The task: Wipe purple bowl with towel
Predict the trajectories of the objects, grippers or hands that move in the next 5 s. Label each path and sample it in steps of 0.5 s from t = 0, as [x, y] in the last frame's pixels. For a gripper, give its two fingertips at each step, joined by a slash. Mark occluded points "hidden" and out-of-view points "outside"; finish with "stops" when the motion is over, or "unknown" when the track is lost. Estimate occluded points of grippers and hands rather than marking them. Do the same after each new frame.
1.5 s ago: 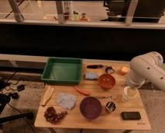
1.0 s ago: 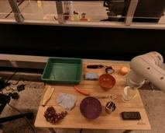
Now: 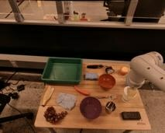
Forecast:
robot's right gripper: [129, 97]/[124, 78] [129, 97]/[124, 78] [129, 98]/[124, 79] [117, 103]/[111, 83] [102, 108]/[94, 89] [101, 108]/[93, 89] [96, 110]/[87, 91] [78, 110]/[68, 93] [70, 106]/[60, 90] [68, 107]/[59, 91] [66, 108]/[58, 93]

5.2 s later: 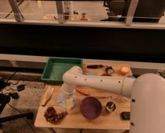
light blue towel: [67, 101] [66, 101] [64, 100] [63, 99] [62, 99] [65, 99] [78, 95] [85, 100] [84, 107] [83, 110] [86, 111]
robot's right gripper: [66, 108]/[58, 93] [68, 108]/[59, 94] [70, 108]/[62, 94] [70, 106]/[65, 97] [68, 103]/[66, 100] [70, 99]/[68, 95] [83, 93]/[81, 89] [93, 98]/[90, 94] [90, 108]/[87, 104] [89, 110]/[86, 106] [94, 111]/[91, 107]

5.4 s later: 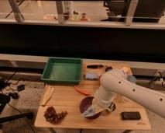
light blue towel: [89, 112] [92, 111] [94, 110] [89, 109] [83, 109] [86, 109] [90, 110] [91, 110] [87, 108] [84, 110] [86, 109]
robot's right gripper: [96, 112]/[93, 108] [98, 111]/[95, 107] [101, 109]/[98, 105] [95, 107]/[92, 103] [83, 106]/[80, 103] [81, 109]/[78, 105] [91, 112]/[88, 109] [96, 110]/[94, 106] [91, 105]/[89, 102] [83, 107]/[80, 104] [87, 113]/[84, 110]

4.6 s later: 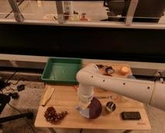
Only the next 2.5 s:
light blue towel: [83, 110] [87, 109] [90, 108] [91, 108] [88, 109] [85, 110]
robot's right gripper: [83, 109]/[80, 106] [90, 113]/[86, 110] [99, 110]/[97, 106] [94, 106]/[91, 102] [83, 106]/[80, 103] [89, 109]/[86, 105]

